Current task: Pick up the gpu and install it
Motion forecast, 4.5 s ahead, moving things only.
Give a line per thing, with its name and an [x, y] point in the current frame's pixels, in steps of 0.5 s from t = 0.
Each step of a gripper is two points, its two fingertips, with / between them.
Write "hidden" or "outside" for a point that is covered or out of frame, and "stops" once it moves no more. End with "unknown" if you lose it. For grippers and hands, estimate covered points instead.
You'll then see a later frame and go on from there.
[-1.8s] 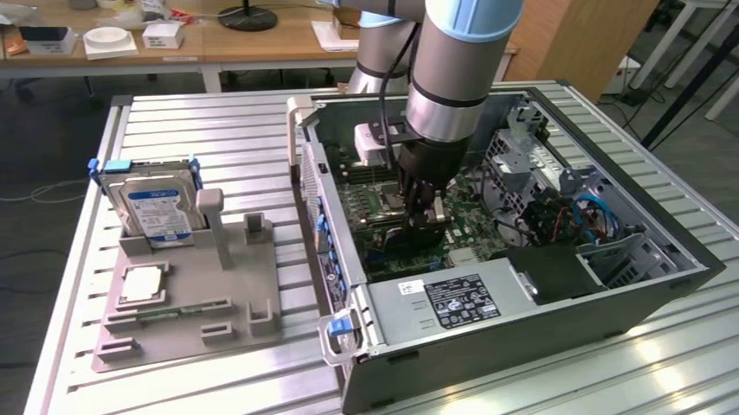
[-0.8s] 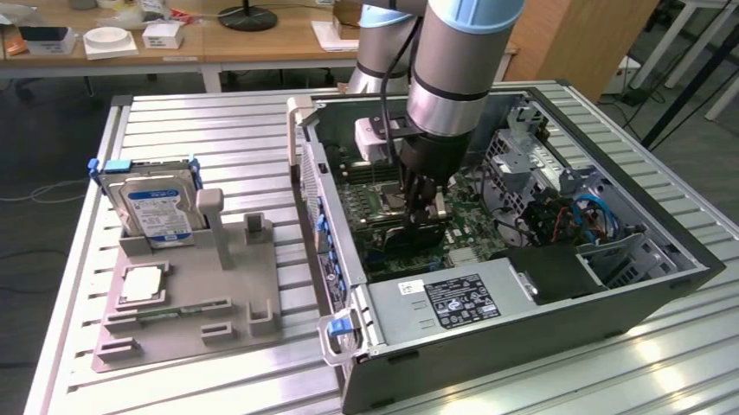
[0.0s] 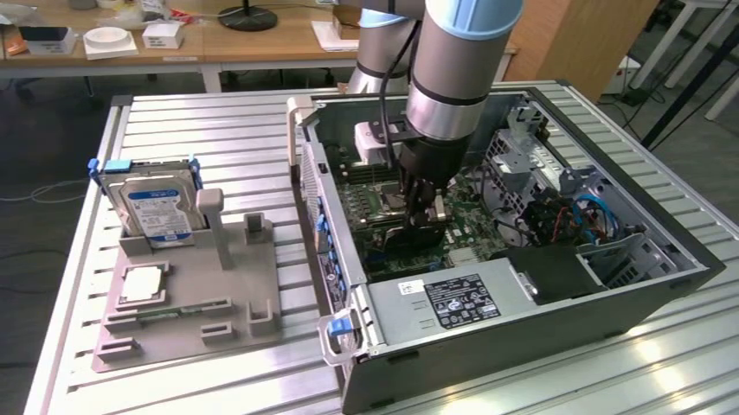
gripper: [410, 229]/[410, 229] [410, 229]/[410, 230] [410, 230]/[410, 231] [410, 231]/[410, 231] [411, 225]/[411, 225] [413, 220]/[413, 221] [414, 216]/[414, 216] [415, 211]/[415, 212] stops

